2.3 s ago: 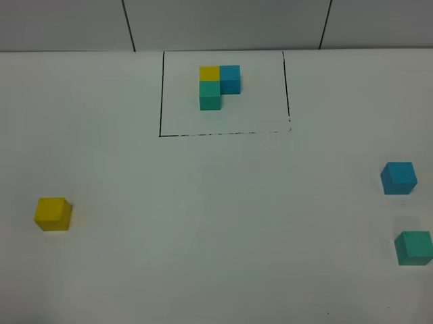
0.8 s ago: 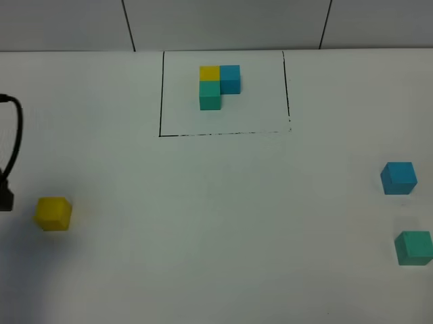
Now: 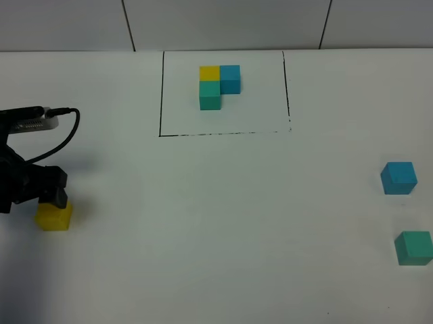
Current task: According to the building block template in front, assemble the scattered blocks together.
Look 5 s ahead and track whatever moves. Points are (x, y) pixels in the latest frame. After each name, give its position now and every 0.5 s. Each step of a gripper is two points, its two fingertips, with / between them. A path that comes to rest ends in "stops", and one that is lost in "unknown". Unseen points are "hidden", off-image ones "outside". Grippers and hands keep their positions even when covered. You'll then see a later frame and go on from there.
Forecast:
yellow cube: (53, 214) (53, 214) (53, 214) (53, 214) (54, 214) (59, 196) (98, 148) (182, 138) (221, 147) (226, 149) (226, 149)
left gripper: (61, 207)/(54, 189) (79, 214)/(70, 192) (80, 216)/(72, 194) (78, 216)/(70, 196) (72, 216)/(66, 198) (70, 199)/(68, 184) (106, 156)/(111, 140) (185, 151)/(188, 134) (217, 164)/(222, 141) (222, 168)/(227, 144) (226, 161)/(225, 142)

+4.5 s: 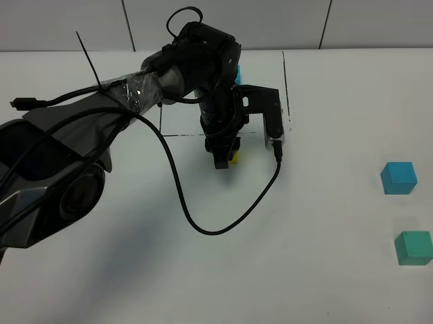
left gripper: (222, 168)/(227, 144) (226, 161)/(225, 142) (227, 152)/(219, 137) (168, 121)/(158, 108) (72, 128)/(68, 110) (14, 160)/(9, 142) outside outside outside outside outside

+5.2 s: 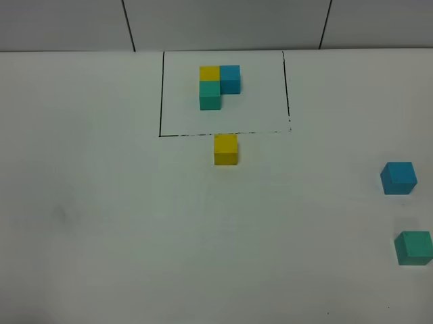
blue cube: (398, 178) (398, 178) (398, 178) (398, 178) (398, 178) (398, 178) (398, 178) (398, 178) (398, 178) (398, 178) (359, 166)
right gripper: outside outside outside outside outside (385, 176)/(388, 157) (383, 181)/(386, 161) (380, 183)/(384, 164) (378, 184)/(383, 165) (383, 190)/(386, 171) (352, 180)/(352, 159)

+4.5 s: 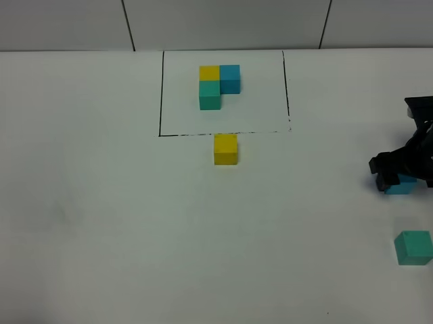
blue cube: (398, 178) (357, 165) (316, 153) (281, 143) (271, 145) (262, 148) (255, 149) (251, 150) stops
right gripper: (383, 190)/(386, 171) (351, 180)/(351, 159) (319, 169)/(316, 147) (292, 160)/(286, 138) (282, 163)/(276, 141) (272, 165)/(267, 143) (265, 168)/(260, 145) (261, 168)/(257, 145) stops

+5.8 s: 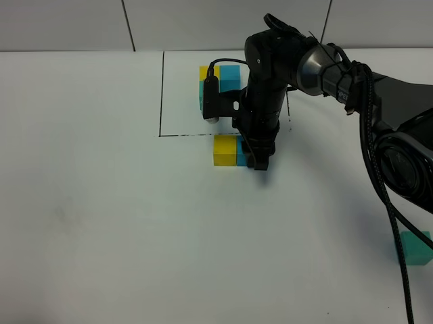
green cube: (414, 248) (414, 248) (414, 248) (414, 248) (414, 248) (414, 248) (414, 248) (408, 248) (344, 224) (276, 200) (233, 183)
right gripper: (260, 169)/(255, 146) (252, 175)/(253, 143) (298, 153)/(293, 130) (379, 197)/(378, 178) (401, 237)/(400, 218) (388, 254)/(399, 237) (383, 263)/(412, 249) (390, 265)/(420, 264) (327, 241)/(357, 240) (261, 215)/(290, 215) (219, 198)/(247, 198)

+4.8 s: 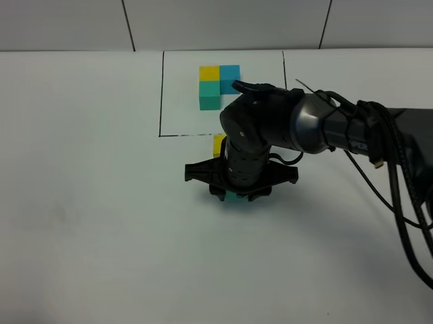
green cube: (236, 186) (228, 180) (223, 176) (223, 175) (224, 173) (225, 171) stops
right gripper: (222, 200)/(250, 200) (214, 196)/(242, 196) (208, 193)/(235, 193) (209, 192)/(236, 192) (211, 191)/(238, 191) (212, 189)/(239, 189) (212, 188)/(239, 188) (214, 188)/(240, 186) (216, 182)/(252, 180) (222, 166)/(282, 164) (303, 147)/(365, 146)

